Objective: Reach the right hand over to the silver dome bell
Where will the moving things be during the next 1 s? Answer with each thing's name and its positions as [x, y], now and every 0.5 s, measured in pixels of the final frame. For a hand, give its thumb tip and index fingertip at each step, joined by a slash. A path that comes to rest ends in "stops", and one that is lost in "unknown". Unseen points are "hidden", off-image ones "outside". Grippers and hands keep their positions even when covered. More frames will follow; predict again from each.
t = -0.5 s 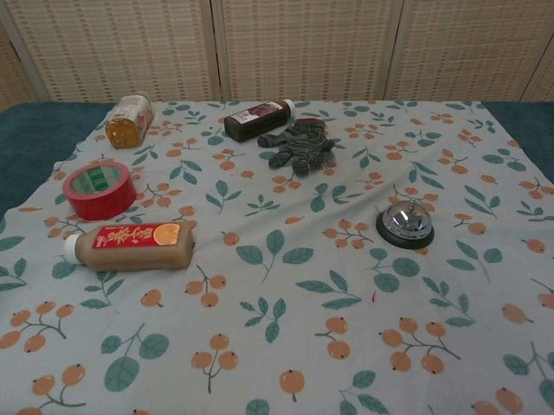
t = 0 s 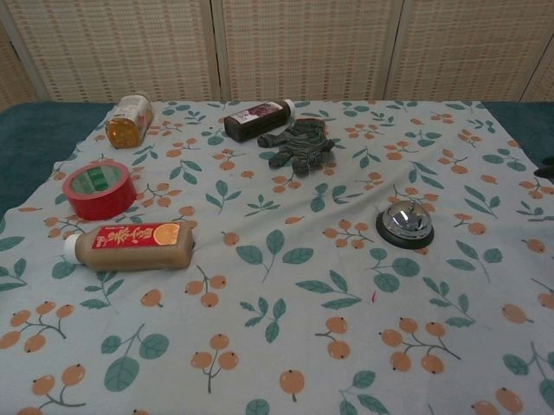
five-fingered robot hand: [552, 204]/[535, 173] [463, 208]/[403, 187] [414, 214]/[370, 195]

